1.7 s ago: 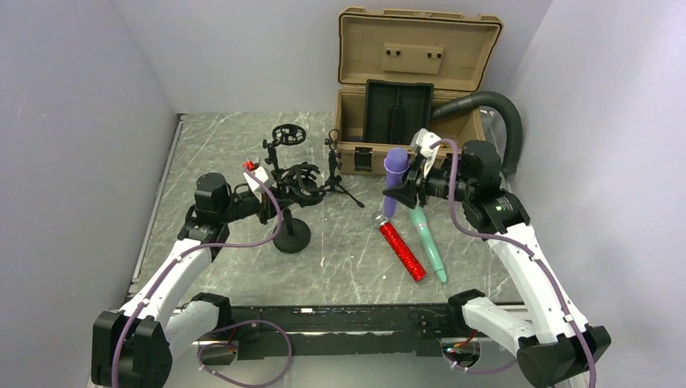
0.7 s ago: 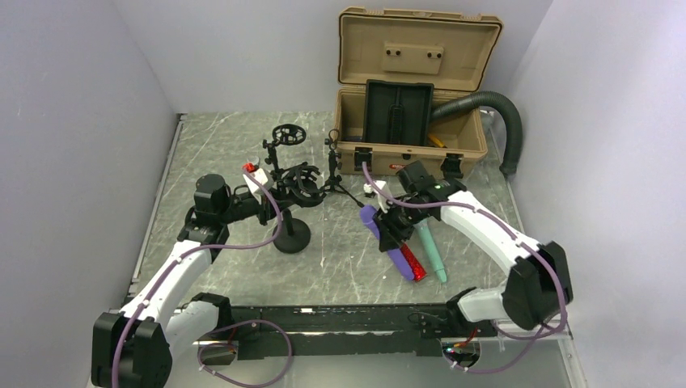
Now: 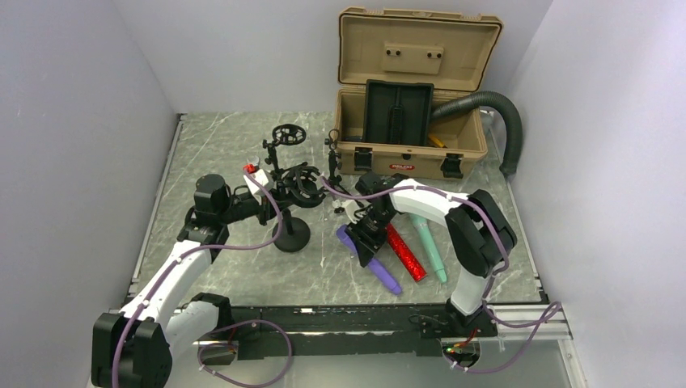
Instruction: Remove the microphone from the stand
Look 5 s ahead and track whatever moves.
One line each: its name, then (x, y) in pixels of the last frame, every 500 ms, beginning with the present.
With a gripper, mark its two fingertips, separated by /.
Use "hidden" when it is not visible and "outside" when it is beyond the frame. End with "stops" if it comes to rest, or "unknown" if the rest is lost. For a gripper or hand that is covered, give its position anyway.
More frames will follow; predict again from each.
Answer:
purple microphone: (369, 259) (377, 256) (381, 255) stops
black round-base microphone stand: (295, 207) (295, 207) (295, 208) (296, 211) (298, 213) (299, 214) (304, 209) (310, 197) (313, 185) stops
robot's left gripper: (292, 197)/(293, 200) (291, 197)/(292, 200) (292, 199)/(293, 201) (294, 202)/(295, 205) (295, 204)/(297, 207) (296, 204)/(297, 207) (301, 204)/(302, 206) (304, 183)/(304, 185) (305, 173)/(305, 175) stops
robot's right gripper: (362, 265)/(367, 259) (370, 262)/(377, 257) (374, 258)/(381, 254) (375, 255)/(383, 251) (371, 251)/(384, 243) (367, 246)/(379, 235) (352, 216)/(356, 196) (335, 219)/(335, 199) (318, 220)/(317, 201) (313, 218)/(312, 207) (312, 218)/(311, 214)

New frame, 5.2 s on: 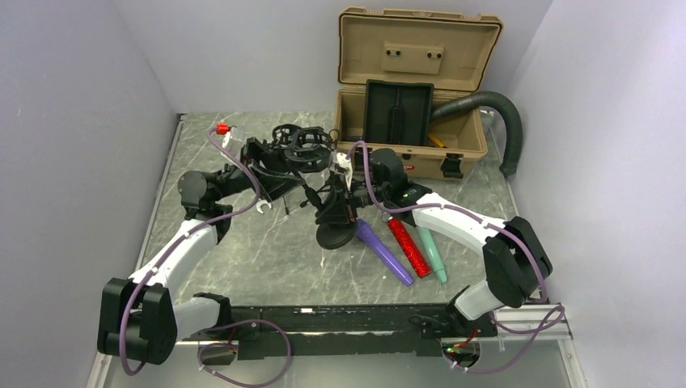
black round-base microphone stand: (317, 182) (325, 178) (325, 178) (333, 170) (348, 156) (363, 142) (363, 145) (356, 155) stops
robot's left gripper: (303, 163)/(305, 179) (316, 168)/(319, 195) (325, 171)/(326, 196) (327, 180)/(328, 186) (332, 162)/(335, 164) (321, 162)/(331, 181) (320, 162)/(329, 186) (339, 167)/(340, 187) (347, 165)/(346, 171) (350, 158)/(352, 161) (343, 158)/(354, 166)
robot's right gripper: (315, 220)/(315, 216) (319, 218)/(318, 214) (319, 218)/(318, 214) (321, 212)/(321, 208) (327, 191)/(329, 187) (350, 174)/(352, 171) (348, 184)/(348, 180) (342, 193)/(341, 189) (339, 200)/(338, 196) (337, 188)/(339, 185) (341, 184)/(343, 181)

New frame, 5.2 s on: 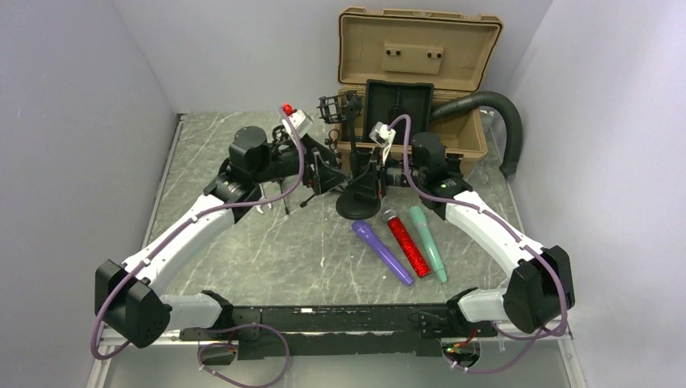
black round-base microphone stand: (352, 156) (353, 171) (353, 174) (355, 177) (355, 176) (355, 176) (355, 177) (357, 177) (353, 180) (338, 174) (314, 164)
robot's left gripper: (337, 156)/(350, 176) (349, 158)/(352, 185) (355, 162)/(356, 175) (357, 162)/(359, 167) (355, 161)/(363, 173) (358, 165)/(363, 173) (363, 170)/(364, 173) (363, 170)/(365, 174) (359, 174)/(361, 178) (341, 165)/(343, 170) (321, 157)/(324, 162)
robot's right gripper: (345, 187)/(347, 183) (342, 196)/(341, 192) (342, 195)/(342, 191) (344, 191)/(345, 187) (345, 189)/(346, 185) (345, 191)/(347, 187) (346, 191)/(347, 187) (347, 191)/(348, 187) (348, 190)/(352, 177) (351, 194)/(359, 170) (359, 191)/(370, 164)

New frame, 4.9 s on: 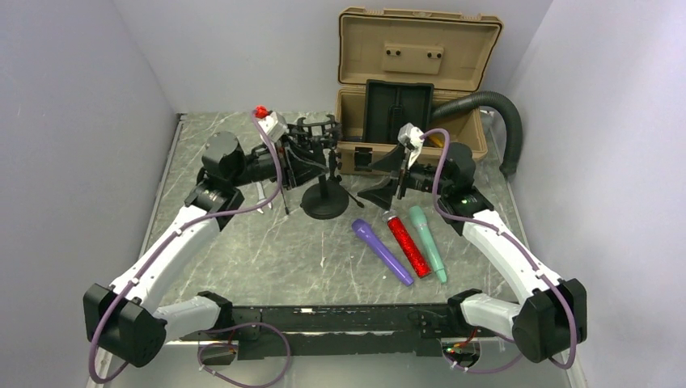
black round-base microphone stand: (320, 168) (256, 127) (205, 141) (199, 165) (212, 176) (213, 175) (213, 174) (215, 174) (215, 170) (216, 166) (216, 163)
robot's left gripper: (325, 161)/(328, 166) (259, 116)/(266, 119) (206, 128)/(214, 128) (199, 157)/(206, 155) (209, 168)/(214, 165) (206, 165)/(212, 162) (207, 164)/(213, 162) (210, 166)/(216, 164) (211, 158)/(217, 156) stops
robot's right gripper: (358, 192)/(368, 166) (364, 187)/(375, 160) (364, 186)/(376, 159) (364, 187)/(376, 162) (364, 188)/(376, 163) (364, 187)/(378, 163) (365, 187)/(382, 164) stops

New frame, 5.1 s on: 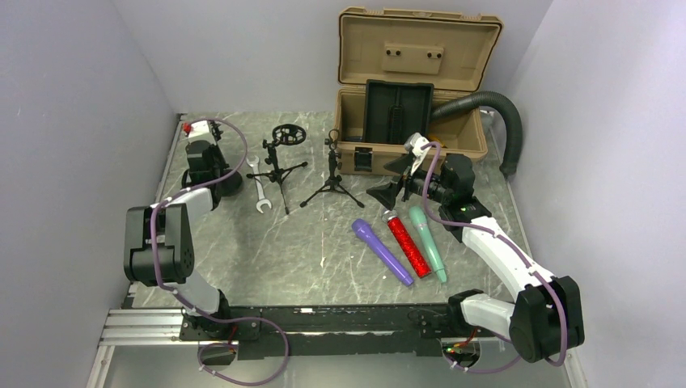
robot's left gripper: (211, 154)/(217, 152) (211, 156)/(217, 154) (209, 166)/(225, 161) (205, 173)/(228, 167) (193, 174)/(224, 167) (182, 164)/(216, 159) (202, 154)/(236, 158) (219, 147)/(250, 158) (230, 158)/(258, 171) (222, 158)/(253, 169) (222, 160)/(253, 170)
robot's right gripper: (367, 189)/(383, 166) (367, 189)/(384, 166) (368, 189)/(384, 167) (368, 189)/(385, 167) (369, 189)/(385, 166) (371, 187)/(388, 164) (386, 175)/(408, 155) (404, 160)/(432, 143) (420, 164)/(452, 151) (428, 165)/(461, 154) (433, 166)/(467, 155)

